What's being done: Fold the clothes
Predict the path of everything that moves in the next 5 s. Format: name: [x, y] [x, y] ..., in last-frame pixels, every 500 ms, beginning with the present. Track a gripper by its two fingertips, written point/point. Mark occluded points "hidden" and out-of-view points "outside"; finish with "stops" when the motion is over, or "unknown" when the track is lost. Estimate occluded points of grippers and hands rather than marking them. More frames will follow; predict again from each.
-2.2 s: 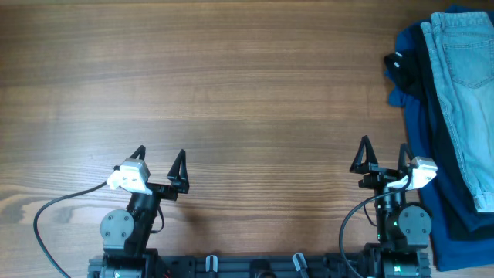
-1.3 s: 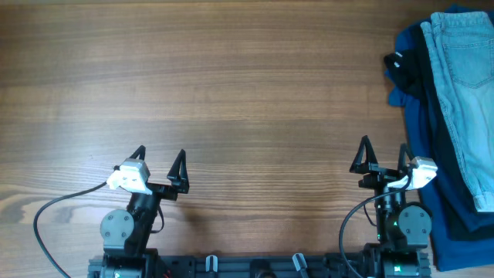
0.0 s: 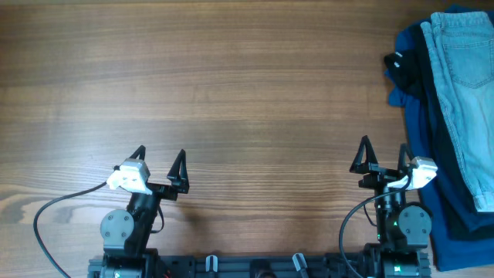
robot's right gripper: [366, 138]/[402, 144] [366, 138]/[402, 144] [366, 138]/[402, 144] [366, 138]/[402, 144] [365, 138]/[401, 144] [360, 135]/[394, 137] [364, 73]/[407, 78] [402, 43]/[450, 49] [450, 22]/[472, 24] [431, 40]/[461, 42] [441, 52]/[470, 56]

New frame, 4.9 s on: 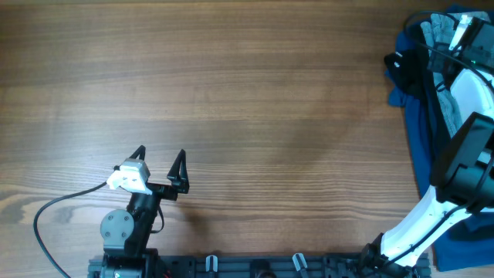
light blue denim shorts: [469, 104] [469, 104] [470, 104] [471, 103] [459, 93] [359, 95] [319, 110] [280, 125] [246, 137] stops
robot's right gripper: [441, 52]/[471, 56] [440, 48]/[469, 52] [424, 55]/[452, 57] [438, 54]/[440, 54] [454, 36]/[455, 36] [255, 69]/[256, 68] [197, 123]/[198, 122] [184, 151]/[189, 146] [217, 106]/[232, 99] [304, 98]/[325, 98] [321, 120]/[342, 120]

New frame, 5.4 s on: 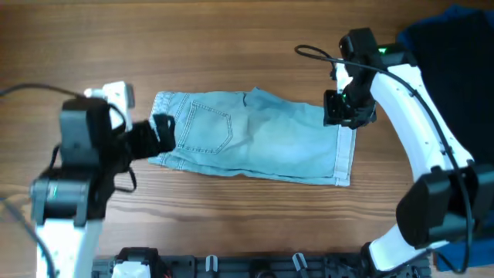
robot's left gripper: [129, 129]/[172, 122] [155, 156]/[177, 144] [160, 158]/[178, 143] [159, 158]/[180, 139] stops
robot's right gripper: [326, 123]/[341, 124] [329, 149]/[337, 149] [322, 151]/[336, 152] [300, 167]/[314, 162] [301, 180]/[317, 172] [303, 179]/[322, 168] [306, 178]/[322, 168] [307, 179]/[326, 167] [309, 175]/[327, 164] [310, 165]/[319, 160] [315, 162]/[315, 162]

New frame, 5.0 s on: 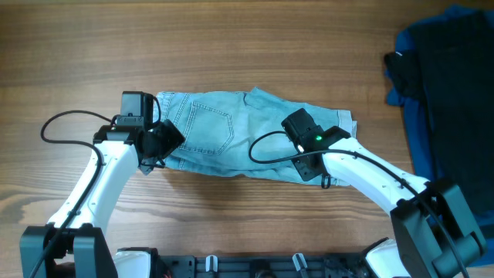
light blue denim shorts: [249, 137] [249, 137] [248, 136] [247, 132] [247, 116] [247, 104] [246, 97] [245, 92] stops
robot's left gripper: [156, 158]/[178, 139] [155, 153]/[176, 136] [160, 144]/[160, 143] [160, 98]/[160, 98] [168, 43]/[168, 42] [172, 31]/[172, 31] [166, 33]/[180, 26] [116, 16]/[149, 1] [140, 88]/[142, 87] [157, 119]/[158, 118] [159, 140]/[160, 139]
robot's right gripper: [315, 162]/[315, 162] [313, 160]/[313, 160] [313, 161]/[313, 160] [313, 123]/[314, 123] [321, 65]/[321, 65] [319, 46]/[320, 46] [306, 37]/[328, 34] [316, 17]/[357, 12] [323, 99]/[324, 99] [314, 137]/[315, 137] [322, 158]/[322, 158]

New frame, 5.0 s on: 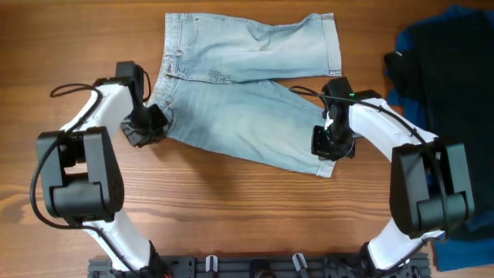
light blue denim shorts: [245, 91] [246, 92] [246, 92] [244, 93] [241, 100] [239, 101] [239, 101] [239, 102] [245, 124] [246, 129] [246, 129]
robot's left gripper: [159, 140]/[160, 139] [148, 124]/[155, 119] [146, 117]/[163, 111] [148, 131]/[160, 126] [154, 158]/[162, 154] [153, 124]/[153, 124] [158, 121]/[158, 121] [166, 130]/[166, 130] [166, 151]/[166, 151] [155, 120]/[155, 120] [167, 74]/[167, 74]
robot's right gripper: [322, 158]/[322, 158] [337, 167]/[338, 167] [336, 165]/[337, 165] [332, 159]/[339, 160] [327, 135]/[339, 136] [326, 103]/[326, 103] [327, 108]/[327, 108] [325, 110]/[325, 110] [337, 140]/[338, 140] [335, 95]/[335, 95] [322, 82]/[322, 82]

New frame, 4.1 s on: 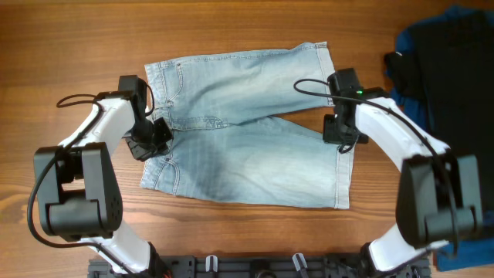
light blue denim shorts: [246, 129] [246, 129] [246, 129] [246, 129] [248, 132] [248, 132] [248, 132] [251, 130] [259, 128] stops
robot's left gripper: [166, 154]/[166, 154] [153, 100]/[153, 100] [169, 75]/[169, 75] [167, 81]/[167, 81] [165, 66]/[165, 66] [171, 62]/[171, 62] [172, 76]/[172, 76] [165, 69]/[165, 69] [138, 40]/[140, 40] [175, 72]/[178, 72] [177, 70]/[179, 69]
robot's right gripper: [341, 138]/[341, 138] [333, 87]/[333, 87] [322, 86]/[322, 86] [328, 107]/[328, 107] [331, 95]/[332, 95] [324, 57]/[324, 57] [322, 70]/[322, 70] [331, 58]/[332, 57] [361, 56]/[369, 57] [350, 108]/[351, 108] [350, 122]/[351, 122]

